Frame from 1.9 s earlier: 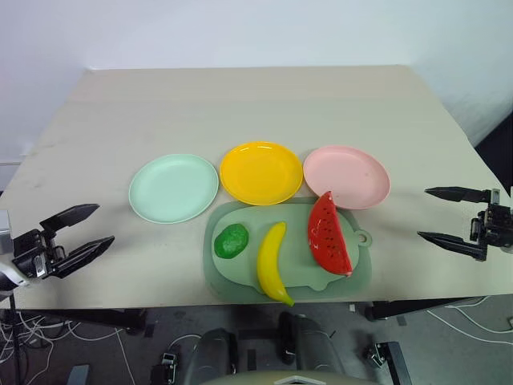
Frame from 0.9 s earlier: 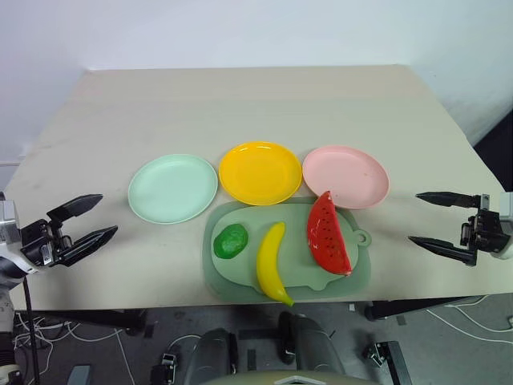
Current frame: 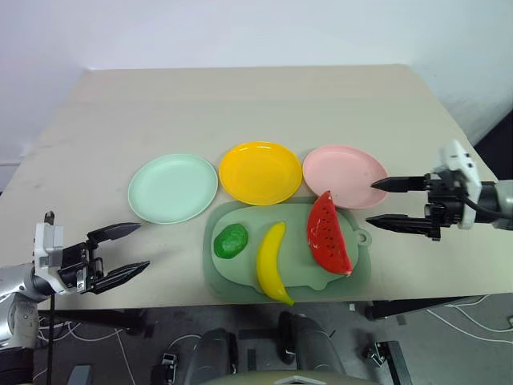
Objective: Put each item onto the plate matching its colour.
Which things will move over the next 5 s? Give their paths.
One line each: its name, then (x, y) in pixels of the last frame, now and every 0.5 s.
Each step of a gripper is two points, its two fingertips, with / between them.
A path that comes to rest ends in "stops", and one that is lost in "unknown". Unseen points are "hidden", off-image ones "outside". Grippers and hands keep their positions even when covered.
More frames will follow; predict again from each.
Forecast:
red watermelon slice: (328, 236) (329, 240) (329, 244) (332, 222) (339, 185) (351, 171) (358, 164) (361, 162) (362, 163) stops
left gripper: (141, 225)/(150, 262) (146, 224)/(157, 260) (151, 224)/(164, 259) (152, 222)/(167, 255) (153, 219)/(169, 252) (155, 219)/(171, 253) (154, 218)/(171, 252) (153, 215)/(170, 250) (154, 212)/(171, 248) (156, 212)/(173, 248) (154, 218)/(171, 254)
right gripper: (370, 185)/(366, 220) (347, 197)/(339, 235) (324, 208)/(313, 250) (325, 197)/(312, 232) (331, 171)/(320, 194) (345, 160)/(334, 179) (379, 134)/(360, 154) (332, 172)/(334, 205) (274, 222)/(298, 264) (255, 244)/(282, 281) (250, 254)/(273, 281)

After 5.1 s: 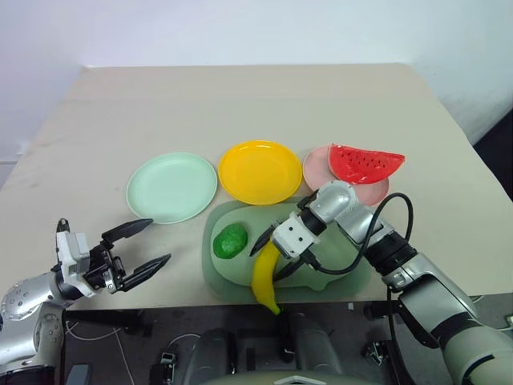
yellow banana: (265, 273) (266, 257) (250, 194) (252, 168) (258, 168) stops
green lime: (231, 241) (231, 241) (231, 241) (231, 241) (231, 241) (231, 241) (231, 241) (231, 241) (231, 241) (234, 240) (208, 187)
left gripper: (154, 220)/(171, 255) (151, 220)/(169, 256) (152, 219)/(170, 254) (153, 218)/(171, 253) (153, 216)/(172, 250) (161, 208)/(181, 242) (181, 198)/(202, 231) (208, 204)/(228, 236) (243, 213)/(263, 244) (242, 223)/(256, 244) (214, 171)/(230, 190)
right gripper: (249, 256)/(272, 280) (258, 247)/(270, 263) (247, 183)/(247, 201) (255, 150)/(248, 171) (272, 132)/(263, 160) (324, 154)/(316, 187) (374, 187)/(367, 223) (384, 211)/(380, 253) (378, 211)/(371, 252) (375, 212)/(367, 251) (370, 207)/(362, 246)

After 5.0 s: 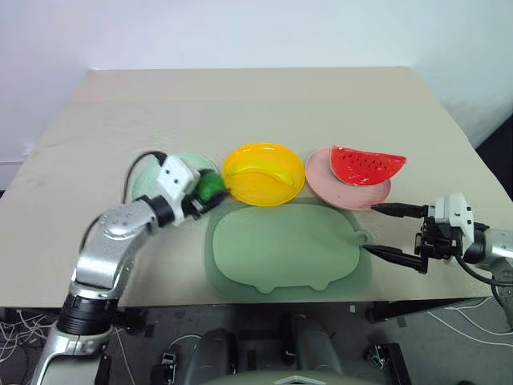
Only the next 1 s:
green lime: (208, 187) (175, 181) (177, 188)
left gripper: (214, 171)/(230, 190) (176, 168)/(195, 180) (172, 172)/(200, 188)

